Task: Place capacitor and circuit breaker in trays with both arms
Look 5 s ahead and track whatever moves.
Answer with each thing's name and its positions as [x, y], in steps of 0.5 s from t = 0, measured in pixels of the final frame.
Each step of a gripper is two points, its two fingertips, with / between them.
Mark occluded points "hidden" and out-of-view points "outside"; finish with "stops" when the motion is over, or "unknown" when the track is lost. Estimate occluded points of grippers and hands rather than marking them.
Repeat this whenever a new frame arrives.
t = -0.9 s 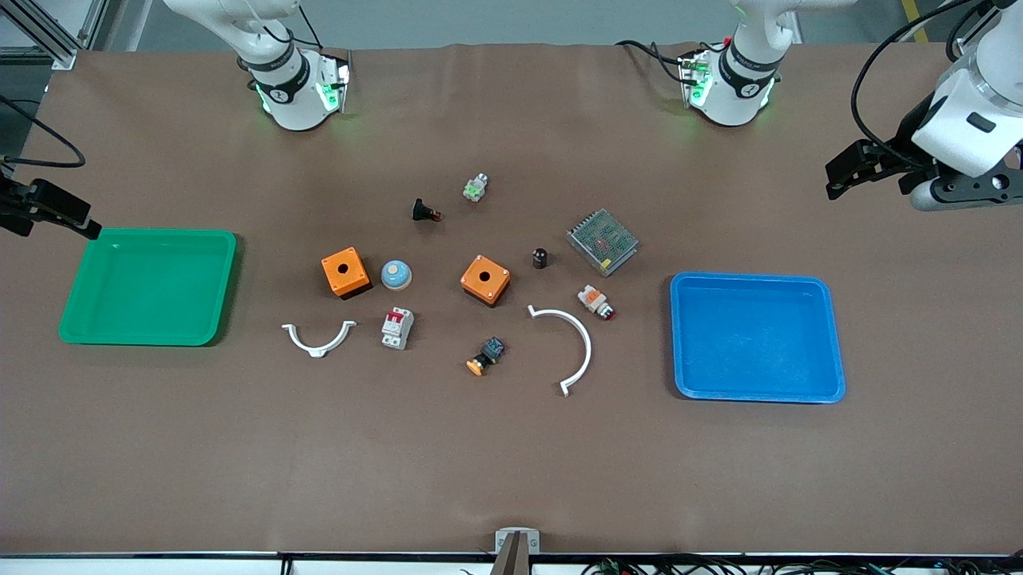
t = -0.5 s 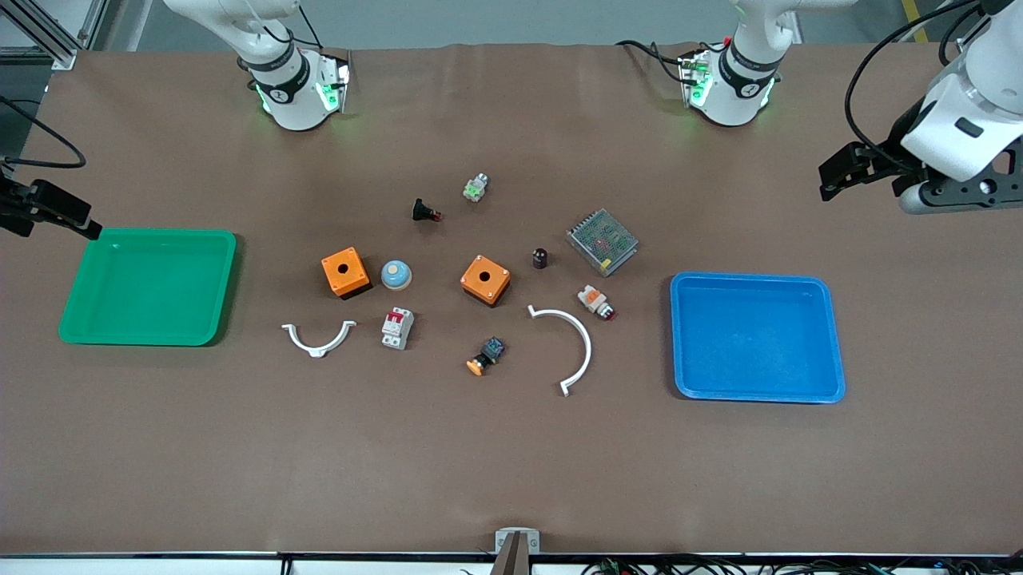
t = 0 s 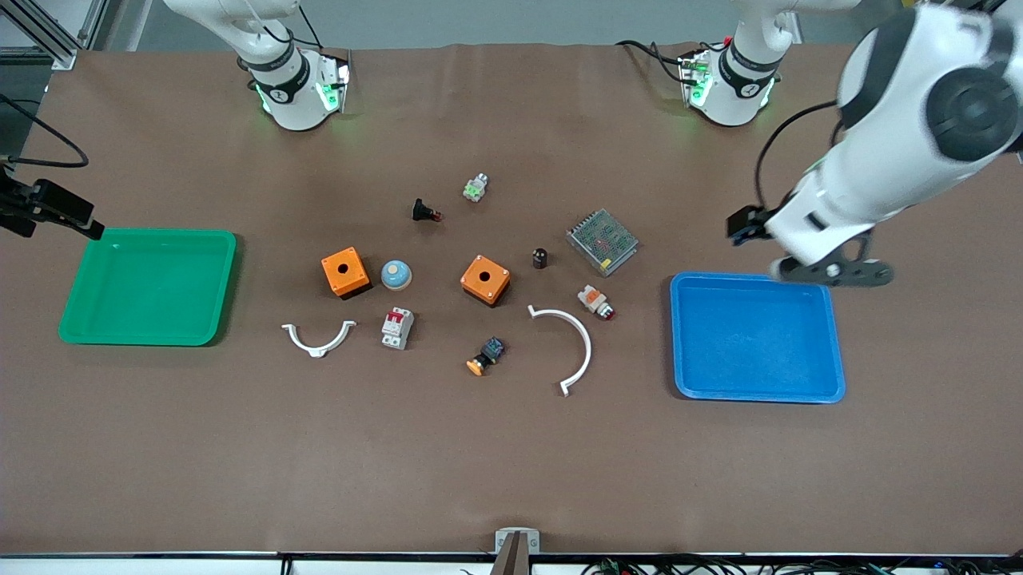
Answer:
small black cylindrical capacitor: [540, 257] [540, 257] hidden hidden hidden hidden hidden hidden [661, 334] [735, 343] [743, 342]
white circuit breaker with red switch: [396, 327] [396, 327] [396, 327] [396, 327] [396, 328] [396, 329] [395, 331] [355, 324] [255, 300] [152, 284] [127, 280]
robot's left gripper: [736, 241]/[796, 244] [605, 278]/[656, 270] [529, 287]/[566, 271] [533, 277]/[564, 262] [532, 268]/[558, 255] [530, 266]/[553, 254] [532, 264]/[545, 258] [568, 298]/[583, 290] [667, 341]/[681, 333] [734, 344]/[748, 336] [738, 343]/[751, 336]
robot's right gripper: [36, 232]/[100, 234] [101, 251]/[163, 249] [238, 274]/[294, 272] [336, 293]/[384, 296] [360, 306]/[403, 313] [374, 313]/[413, 319] [387, 316]/[406, 319] [378, 318]/[395, 322] [238, 284]/[258, 288] [128, 270]/[147, 270] [110, 269]/[129, 269]

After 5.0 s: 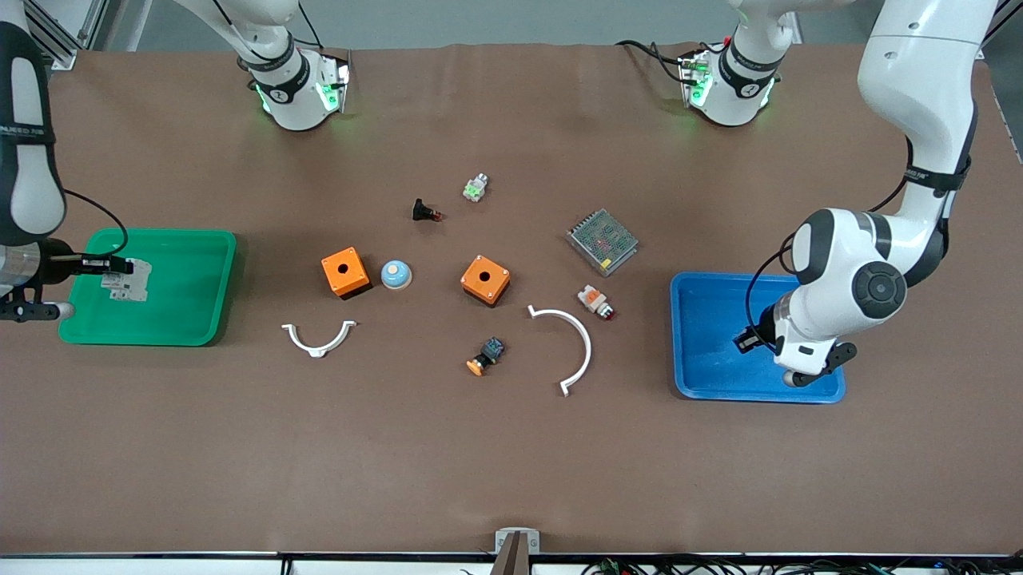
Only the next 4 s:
robot's left gripper: [739, 343]/[752, 335] [744, 344]/[757, 336] [745, 347]/[767, 335] [777, 359]/[822, 342] [854, 311]/[917, 299] [869, 230]/[940, 220] [853, 204]/[921, 195] stops
robot's right gripper: [110, 268]/[129, 268] [116, 273]/[134, 273] [123, 273]/[141, 273] [126, 276]/[143, 276] [106, 275]/[144, 275] [77, 266]/[128, 269] [120, 262]/[175, 269] [97, 261]/[154, 269] [79, 244]/[139, 251]

